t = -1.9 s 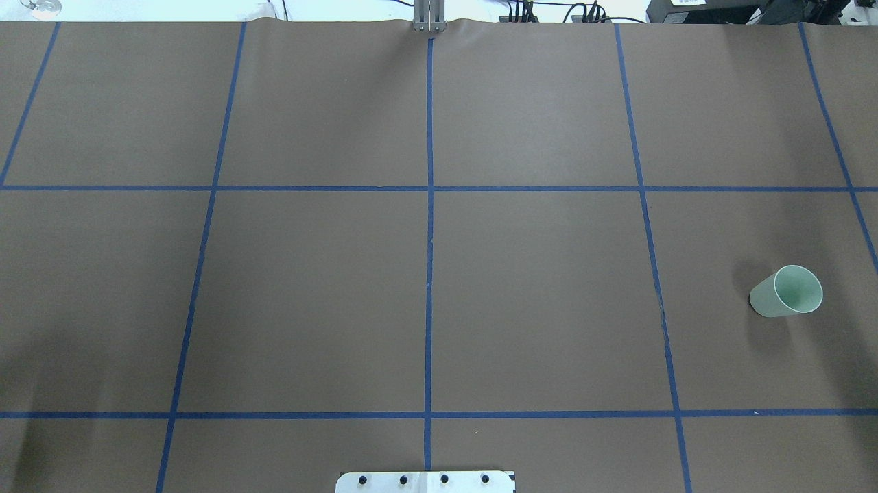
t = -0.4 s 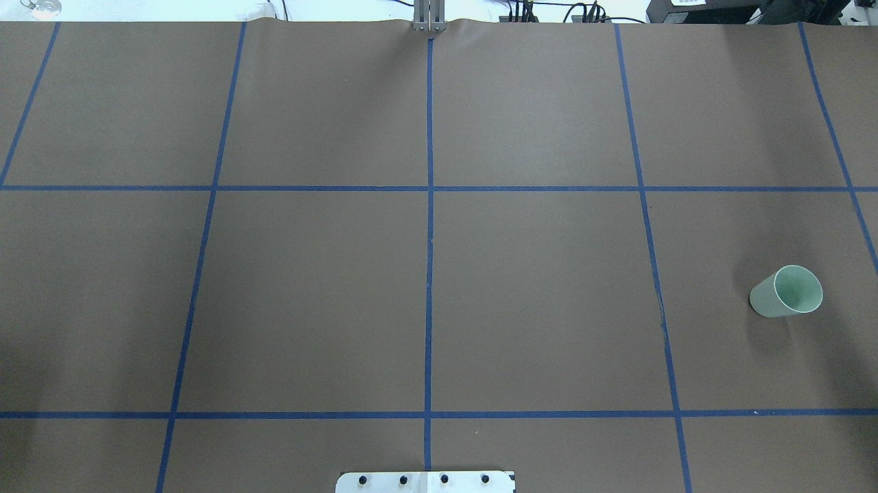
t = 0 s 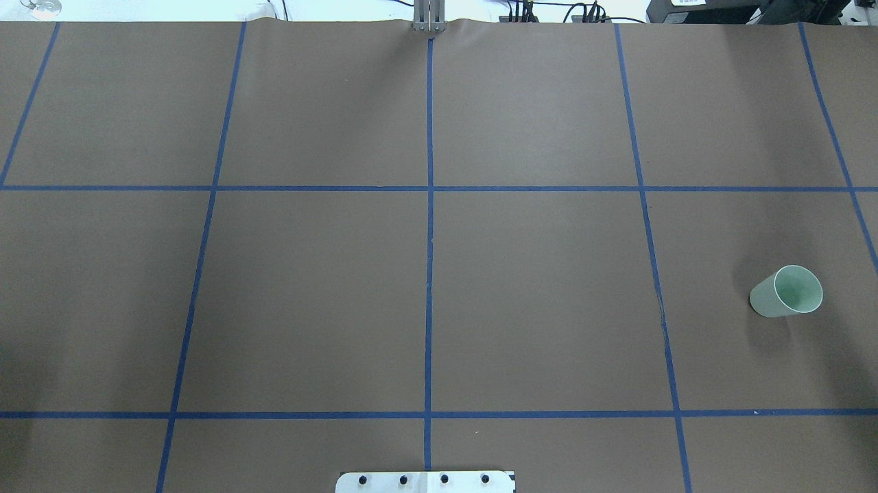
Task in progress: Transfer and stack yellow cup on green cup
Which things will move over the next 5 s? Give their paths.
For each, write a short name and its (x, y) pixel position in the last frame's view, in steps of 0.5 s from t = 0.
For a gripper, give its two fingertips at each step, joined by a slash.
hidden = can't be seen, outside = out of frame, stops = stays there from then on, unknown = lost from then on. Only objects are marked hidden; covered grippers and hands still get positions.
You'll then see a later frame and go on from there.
yellow cup: hidden hidden hidden hidden hidden hidden hidden (67, 43) (159, 57) (249, 92) (276, 118)
robot's left gripper: outside outside outside outside outside outside outside/(12, 67) (48, 52)/(94, 42) (152, 64)/(194, 60) (239, 96)/(276, 103) (268, 118)/(300, 134)
robot's right gripper: outside outside outside outside outside outside outside outside outside (769, 134)/(811, 124) (645, 101)/(685, 88)

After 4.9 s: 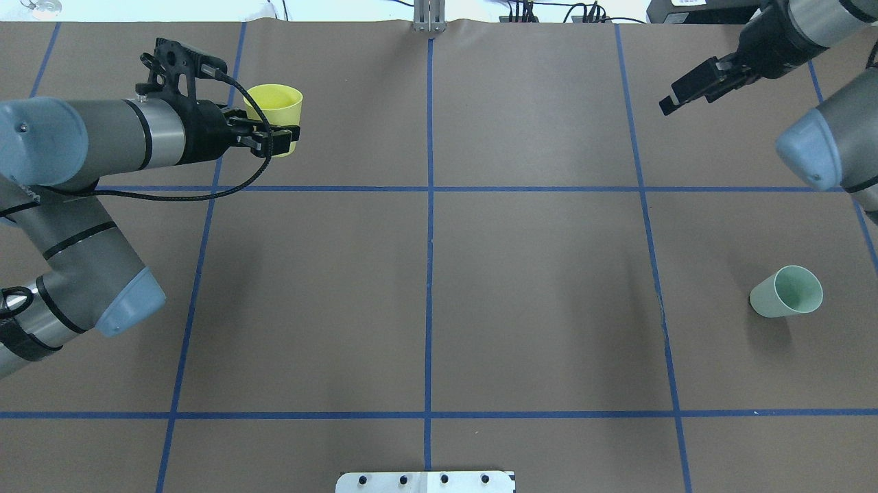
yellow cup: (274, 118) (279, 119) (296, 140) (314, 163) (334, 196) (358, 235) (378, 255) (390, 263) stops
robot's left gripper: (266, 118)/(298, 132) (272, 119)/(303, 136) (282, 126)/(311, 144) (305, 154)/(331, 174) (331, 191)/(352, 216) (354, 229)/(373, 256) (377, 255)/(395, 283) (386, 256)/(404, 285) stops
robot's right gripper: (665, 110)/(706, 98) (591, 76)/(631, 60) (516, 92)/(559, 90) (458, 137)/(502, 149) (429, 190)/(475, 202) (425, 202)/(471, 213) (411, 218)/(457, 225) (405, 235)/(453, 239) (406, 251)/(448, 253) (406, 264)/(441, 265) (408, 266)/(434, 266)

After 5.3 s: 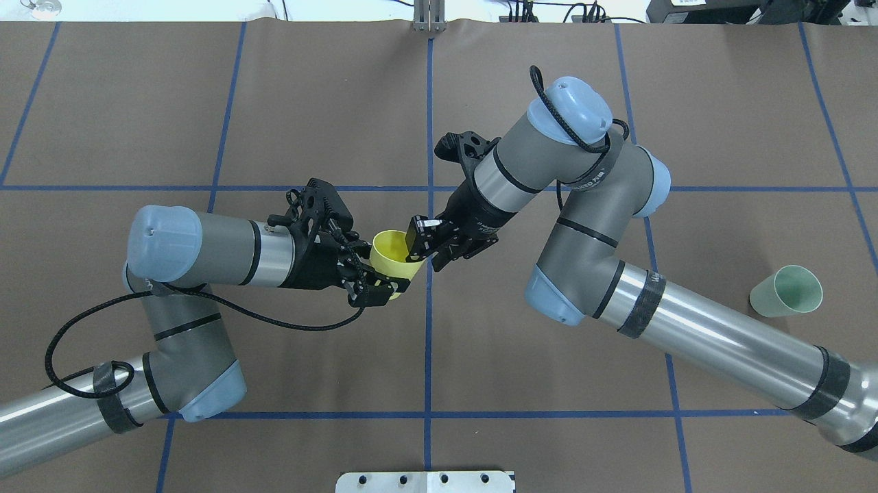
yellow cup: (395, 263) (394, 265) (398, 268) (403, 274) (407, 278) (411, 280) (415, 280) (421, 281) (429, 282) (439, 277) (464, 246)
robot's left gripper: (389, 257)/(407, 285) (388, 258)/(407, 287) (394, 262)/(412, 291) (396, 267)/(414, 296) (402, 272)/(420, 302) (403, 273)/(421, 302) (408, 274)/(426, 303) (413, 271)/(439, 309) (412, 263)/(440, 300) (410, 262)/(437, 299) (403, 265)/(430, 304)
robot's right gripper: (410, 265)/(433, 266) (411, 263)/(432, 264) (413, 264)/(433, 264) (422, 266)/(433, 266) (423, 267)/(430, 267) (426, 268)/(431, 268) (432, 269)/(436, 269) (433, 270)/(436, 270) (451, 274)/(453, 274) (458, 273)/(460, 273) (477, 251)/(478, 251)

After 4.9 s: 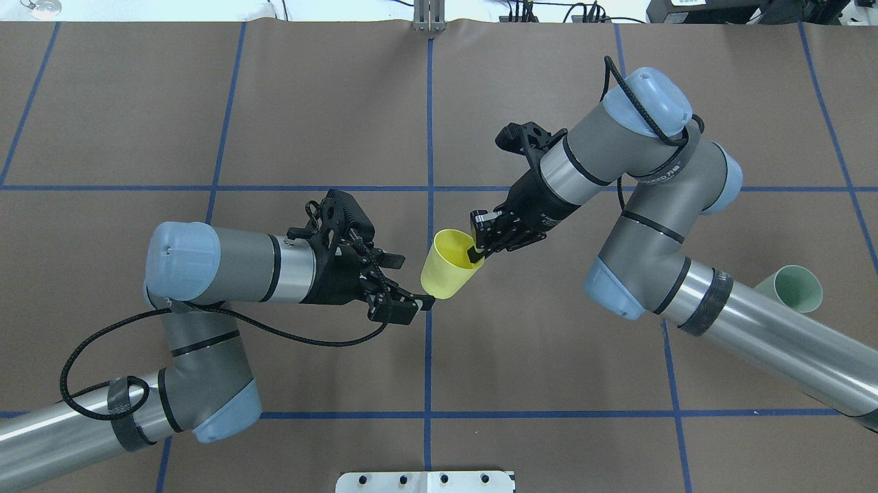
yellow cup: (451, 263) (504, 192) (557, 120) (623, 66) (737, 78) (792, 124) (817, 187) (836, 230) (828, 247) (822, 259) (818, 265)
robot's left gripper: (406, 264)/(433, 302) (393, 260)/(420, 298) (362, 211)/(393, 243) (328, 177)/(364, 203) (295, 149)/(334, 171) (270, 133)/(313, 153) (245, 126)/(291, 142) stops
robot's right gripper: (471, 258)/(473, 258) (504, 211)/(505, 211) (577, 114)/(578, 115) (667, 59)/(669, 59) (769, 60)/(771, 59) (818, 127)/(820, 126) (840, 191)/(841, 190) (855, 219)/(857, 218) (845, 240)/(847, 239) (838, 248)/(840, 247) (835, 254)/(837, 253)

